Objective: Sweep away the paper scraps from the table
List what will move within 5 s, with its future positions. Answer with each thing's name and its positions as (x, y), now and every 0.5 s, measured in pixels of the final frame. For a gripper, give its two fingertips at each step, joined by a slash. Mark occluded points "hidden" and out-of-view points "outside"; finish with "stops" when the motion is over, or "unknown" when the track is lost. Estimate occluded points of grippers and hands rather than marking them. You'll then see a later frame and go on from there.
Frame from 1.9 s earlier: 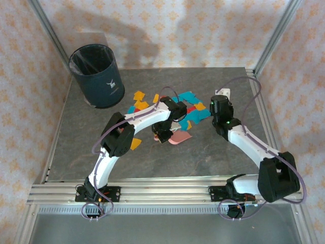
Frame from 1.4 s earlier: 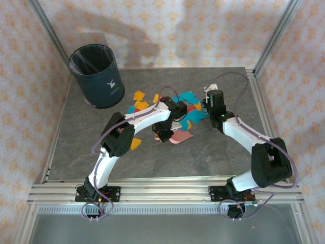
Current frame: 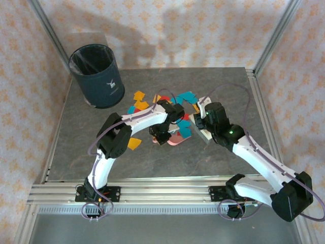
pink dustpan: (174, 135) (174, 136) (174, 136) (173, 137) (173, 139) (172, 140) (168, 127) (162, 104) (153, 83) (137, 71) (122, 58)
cream hand brush: (201, 129) (197, 129) (193, 129) (191, 130) (192, 131) (193, 132) (197, 131) (205, 129) (210, 127) (208, 129) (205, 131)
teal paper scrap: (184, 131) (183, 132) (182, 133) (180, 135) (178, 137) (175, 139) (170, 127) (164, 106) (155, 86) (140, 73) (125, 59)
teal paper scrap: (183, 124) (182, 125) (180, 126) (179, 127) hidden hidden hidden hidden (152, 78) (137, 67) (122, 55)
red paper scrap: (186, 117) hidden hidden hidden hidden (179, 119) stops
robot's left gripper: (157, 140)/(159, 143) (156, 141)/(158, 144) (157, 142)/(159, 145) (157, 142)/(159, 145) (156, 144)/(159, 147) (156, 147)/(158, 149) (155, 143)/(157, 146) (150, 125)/(153, 128) (135, 94)/(139, 96) (117, 77)/(121, 78) (112, 74)/(116, 73)
robot's right gripper: (197, 114)/(201, 112) (202, 110)/(206, 109) (193, 110)/(196, 109) (187, 114)/(190, 113) (196, 113)/(199, 112) (192, 117)/(195, 116) (205, 109)/(209, 109) (214, 110)/(218, 111) (213, 112)/(216, 112) (210, 113)/(213, 113) (206, 116)/(210, 116)

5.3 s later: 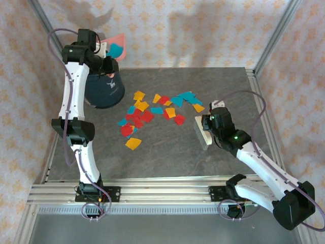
pink dustpan: (112, 51) (110, 49) (107, 47) (105, 45) (103, 45) (102, 44) (100, 42) (112, 73) (111, 92) (115, 96) (119, 98)
cream hand brush: (204, 132) (204, 133) (204, 133) (204, 134) (204, 134) (203, 133) (196, 129) (193, 107) (188, 94) (190, 100) (194, 109)
teal paper scrap: (116, 51) (111, 49) (106, 48) (102, 47) (101, 48) hidden hidden hidden hidden hidden hidden
teal paper scrap: (113, 48) (109, 47) (105, 45) (102, 44) hidden hidden hidden hidden hidden hidden hidden
teal paper scrap: (177, 101) (177, 101) (177, 101) (177, 101) (177, 101) (177, 101) (177, 101) (177, 101) (177, 101) (179, 106) (180, 111)
teal paper scrap: (195, 101) (195, 101) (195, 101) (195, 101) (195, 101) (195, 101) (195, 101) (195, 101) (196, 102) (199, 106) (202, 111)
orange paper scrap: (198, 108) (198, 108) (198, 108) (198, 108) (198, 108) (198, 108) (198, 108) (198, 108) (198, 108) (201, 111) (205, 115)
robot's left gripper: (113, 71)/(117, 70) (113, 68)/(116, 66) (113, 66)/(115, 63) (114, 61)/(114, 58) (115, 59)/(114, 55) (114, 55)/(112, 52) (112, 60)/(112, 56) (118, 95)/(122, 93) (111, 115)/(115, 114) (113, 118)/(117, 118) (117, 120)/(121, 119)
robot's right gripper: (205, 116)/(209, 116) (206, 117)/(209, 117) (206, 117)/(209, 117) (206, 117)/(210, 117) (206, 117)/(210, 117) (206, 117)/(210, 117) (202, 114)/(205, 114) (204, 94)/(207, 96) (202, 80)/(204, 82) (203, 85)/(205, 88) (209, 99)/(211, 101)

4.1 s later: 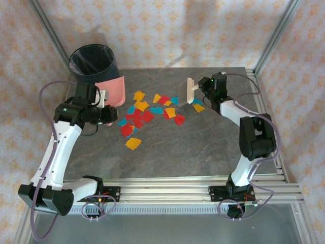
pink dustpan: (111, 95) (116, 97) (120, 99) (134, 107) (151, 120) (157, 136) (160, 139) (163, 142) (166, 145) (168, 146) (171, 146)
cream hand brush: (187, 92) (191, 101) (194, 111) (198, 124) (197, 120) (196, 116) (192, 122) (187, 127) (183, 133) hidden hidden
teal paper scrap: (177, 101) (179, 107) (181, 112) (185, 127) (187, 132) (188, 132) hidden hidden hidden hidden (188, 133)
teal paper scrap: (196, 102) (200, 107) (203, 112) (207, 125) (208, 125) (208, 125) hidden hidden hidden hidden hidden
orange paper scrap: (198, 108) (202, 112) (206, 116) hidden (213, 122) (213, 122) hidden hidden hidden hidden hidden
red paper scrap: (179, 119) (179, 122) (178, 124) (174, 129) (174, 130) (174, 130) (172, 131) (170, 132) (168, 134) hidden hidden
orange paper scrap: (171, 112) (171, 114) (171, 116) (169, 120) stops
robot's left gripper: (112, 116)/(116, 116) (114, 118)/(118, 118) (118, 120)/(122, 120) (127, 126)/(131, 127) (136, 136)/(139, 138) (141, 148)/(144, 150) (144, 156)/(147, 159) (147, 156)/(150, 158) (149, 155)/(152, 157) (150, 154)/(153, 157) (154, 154)/(157, 157)
robot's right gripper: (202, 81)/(203, 83) (205, 89)/(206, 91) (210, 102)/(212, 104) (215, 115)/(217, 118) (208, 105)/(211, 106) (195, 99)/(198, 98) (186, 103)/(189, 101) (179, 108)/(182, 106) (175, 116)/(177, 114) (184, 114)/(187, 112) (212, 104)/(216, 103)

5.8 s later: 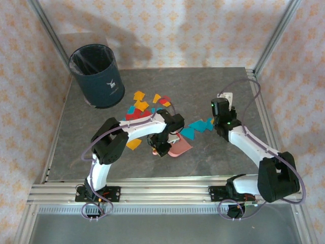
pink dustpan: (175, 145) (177, 144) (179, 143) (180, 142) (179, 142) (179, 142) (178, 142) (178, 140) (174, 126) (163, 104) (147, 76)
cream hand brush: hidden hidden (204, 128) (198, 132) (199, 131) (200, 129) (194, 132) (196, 132) (206, 127) (209, 126) (209, 127)
teal paper scrap: (188, 133) (189, 132) (186, 132) (186, 137) (182, 142) (179, 145) (179, 145) (178, 144) (174, 130) (164, 109) (150, 82)
teal paper scrap: (198, 126) (198, 126) (192, 127) (185, 130) hidden hidden hidden hidden (168, 109) (158, 93) (141, 67)
teal paper scrap: (209, 124) (208, 125) (197, 123) hidden hidden hidden hidden hidden hidden hidden hidden
orange paper scrap: (213, 122) hidden (198, 128) (191, 133) (186, 136) (183, 138) (183, 138) (181, 137) (177, 122) (166, 100) (150, 72)
red paper scrap: hidden hidden hidden (177, 143) (175, 144) (174, 144) (174, 144) (174, 143) (169, 129) (158, 108) (144, 82)
robot's left gripper: (158, 152)/(160, 155) (160, 151)/(163, 154) (162, 150)/(164, 153) (163, 149)/(166, 152) (163, 148)/(166, 151) (162, 149)/(165, 152) (162, 150)/(164, 152) (162, 149)/(164, 152) (159, 139)/(162, 141) (149, 117)/(152, 120) (135, 92)/(139, 94)
robot's right gripper: (226, 108)/(230, 108) (216, 108)/(219, 107) (199, 112)/(202, 111) (191, 116)/(194, 115) (191, 118)/(194, 117) (197, 113)/(201, 112) (189, 117)/(192, 116) (193, 115)/(196, 114) (208, 110)/(212, 110) stops

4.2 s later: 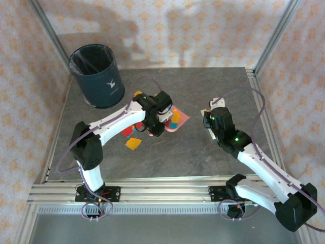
pink dustpan: (172, 120) (156, 93) (141, 65) (125, 57) (113, 53) (107, 49) (103, 48) (101, 49) (99, 47) (97, 46) (96, 45)
cream hand brush: (210, 126) (209, 126) (209, 127) (209, 128) (209, 129) (208, 130) (208, 130) (208, 132) stops
teal paper scrap: (173, 125) (158, 98) (144, 72) (130, 62) (118, 56) (112, 53) hidden hidden hidden hidden hidden
teal paper scrap: (168, 109) (151, 83) (134, 57) (118, 51) (109, 56) (103, 53) (98, 54) (97, 54) (96, 52) (95, 49) hidden
orange paper scrap: (175, 116) (159, 89) (144, 62) (128, 52) (116, 48) (108, 45) (100, 46) (98, 47) hidden hidden hidden
red paper scrap: (167, 123) (152, 97) (138, 72) (125, 63) (115, 59) hidden hidden hidden hidden hidden hidden
robot's left gripper: (155, 131)/(158, 133) (144, 108)/(148, 110) (130, 85)/(134, 87) (118, 78)/(122, 78) (113, 75)/(117, 74) (111, 71)/(114, 69) (109, 68)/(110, 65) (109, 65)/(110, 61) (109, 58)/(108, 55) (109, 57)/(107, 54) (108, 57)/(105, 54)
robot's right gripper: (209, 111)/(213, 111) (208, 112)/(212, 112) (208, 113)/(212, 112) (208, 113)/(212, 113) (208, 114)/(212, 114) (208, 114)/(211, 114) (207, 115)/(211, 114) (207, 116)/(211, 115) stops

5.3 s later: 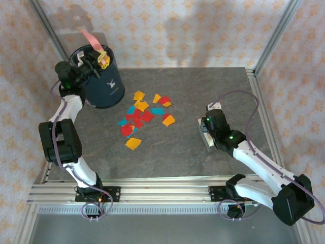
pink dustpan: (95, 45) (96, 49) (100, 78) (101, 86) (102, 95) (109, 101) (127, 107) (147, 117) (160, 131) (168, 144) (172, 148)
cream hand brush: (207, 134) (197, 128) (177, 112) (172, 110) (166, 107) (173, 110) (187, 115) (192, 118) (206, 121) (216, 127) (214, 131)
orange paper scrap: (169, 120) (169, 120) (169, 120) (169, 120) (169, 120) (174, 124) (188, 131) (193, 134) stops
red paper scrap: (167, 117) (167, 117) (167, 117) (167, 117) (167, 117) hidden hidden hidden (192, 134) stops
teal paper scrap: (157, 111) (157, 111) (157, 111) (158, 112) (158, 113) (167, 117) (182, 124) (187, 128) (190, 129) stops
orange paper scrap: (156, 98) (156, 98) (156, 98) hidden hidden hidden hidden hidden (190, 116) stops
red paper scrap: (164, 100) (164, 100) (164, 100) hidden hidden hidden hidden hidden (194, 110) stops
orange paper scrap: (168, 104) (168, 104) (168, 104) hidden hidden hidden hidden hidden (198, 115) stops
robot's left gripper: (107, 56)/(105, 53) (108, 70)/(109, 67) (103, 101)/(107, 100) (102, 117)/(106, 116) (102, 119)/(107, 118) (108, 123)/(112, 122) (120, 126)/(124, 126) (134, 132)/(138, 133) (144, 142)/(148, 145) (151, 153)/(153, 156) (155, 155)/(158, 158)
robot's right gripper: (206, 118)/(210, 118) (202, 112)/(205, 113) (188, 97)/(190, 98) (177, 88)/(179, 89) (174, 91)/(176, 93) (185, 96)/(188, 98) (201, 103)/(204, 104) (202, 104)/(205, 106) (213, 106)/(217, 107) (219, 112)/(222, 112) (214, 114)/(217, 114)

